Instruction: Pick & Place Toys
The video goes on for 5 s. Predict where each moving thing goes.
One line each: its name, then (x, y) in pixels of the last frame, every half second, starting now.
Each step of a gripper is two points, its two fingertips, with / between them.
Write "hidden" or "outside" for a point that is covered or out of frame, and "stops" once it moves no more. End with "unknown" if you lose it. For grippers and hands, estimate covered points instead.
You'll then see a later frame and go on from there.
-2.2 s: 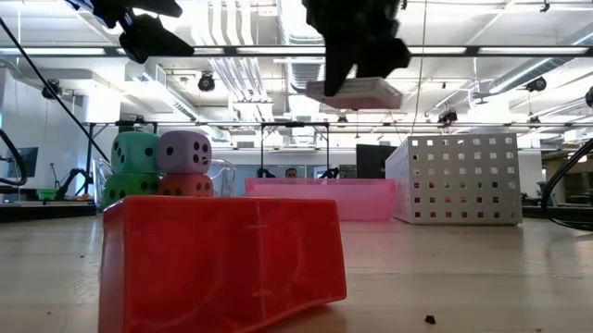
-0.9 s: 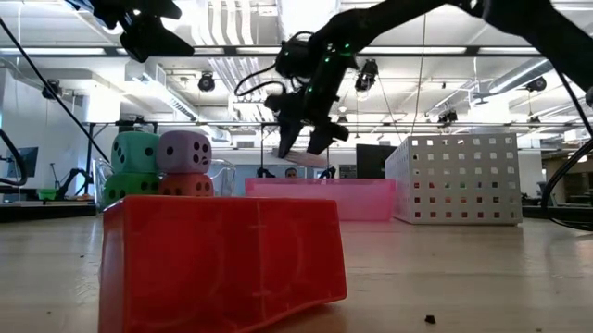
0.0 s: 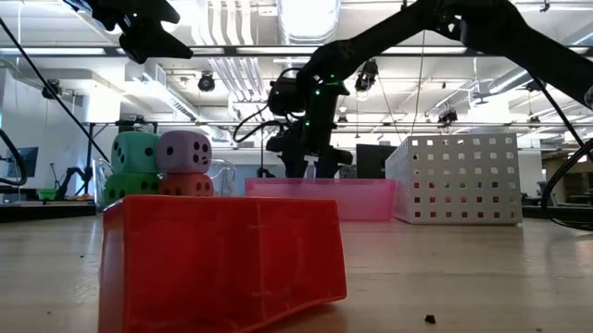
red toy building block: (219, 264) (219, 264) (219, 264) (219, 264) (219, 264) (219, 264) (219, 264) (219, 264) (208, 263) (189, 261) (169, 256)
robot's left gripper: (192, 55)/(180, 20) (192, 55)/(180, 21) (192, 55)/(180, 21) (204, 57)/(191, 16) (239, 58)/(220, 10) (250, 117)/(225, 83) (238, 137)/(210, 41) (296, 137)/(332, 35) (304, 211)/(399, 143) (255, 230)/(298, 226) (195, 250)/(227, 265)
robot's right gripper: (294, 195)/(315, 196) (292, 194)/(318, 196) (293, 180)/(317, 183) (301, 130)/(325, 136) (360, 93)/(385, 103) (367, 72)/(390, 98) (356, 86)/(380, 109) (365, 52)/(382, 83) (417, 15)/(422, 60) outside/(441, 45) outside/(444, 43)

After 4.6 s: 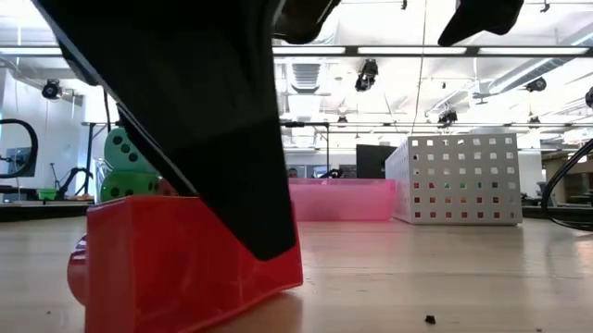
red toy building block: (185, 261) (168, 255) (183, 199) (259, 4) hidden hidden hidden hidden hidden hidden hidden
robot's left gripper: (244, 232)/(285, 236) (188, 252)/(212, 269) (180, 274)/(182, 289) outside outside outside outside outside outside outside outside
robot's right gripper: outside/(444, 44) outside/(444, 44) outside/(438, 36) outside outside outside outside outside outside outside outside

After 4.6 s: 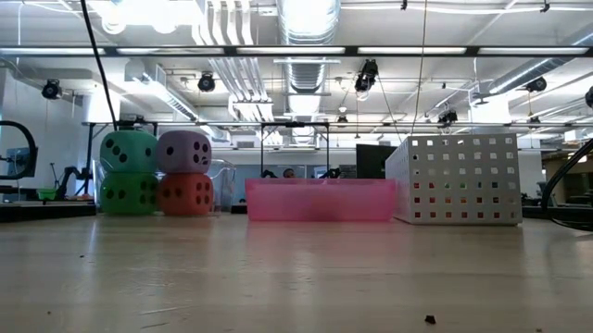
red toy building block: hidden hidden hidden (448, 103) (448, 146) (447, 170) hidden hidden hidden hidden hidden
robot's left gripper: outside outside outside outside (196, 2)/outside (182, 14)/outside (168, 35)/(163, 3) (156, 54)/(159, 22) (148, 57)/(147, 21) (141, 75)/(139, 45) (142, 96)/(131, 66)
robot's right gripper: outside outside (419, 29)/(428, 40) (432, 96)/(444, 96) (432, 143)/(444, 143) (423, 162)/(437, 163) (421, 176)/(436, 175) (420, 159)/(435, 160) (418, 143)/(433, 147) (422, 71)/(424, 76) (420, 28)/(419, 30)

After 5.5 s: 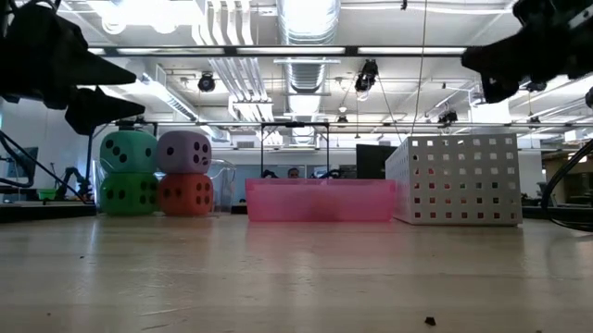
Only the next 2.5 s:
robot's left gripper: (144, 107)/(134, 77) (144, 113)/(140, 91) (145, 117)/(141, 99) stops
robot's right gripper: (460, 60)/(459, 61) (494, 69)/(492, 70) (485, 87)/(483, 89) stops

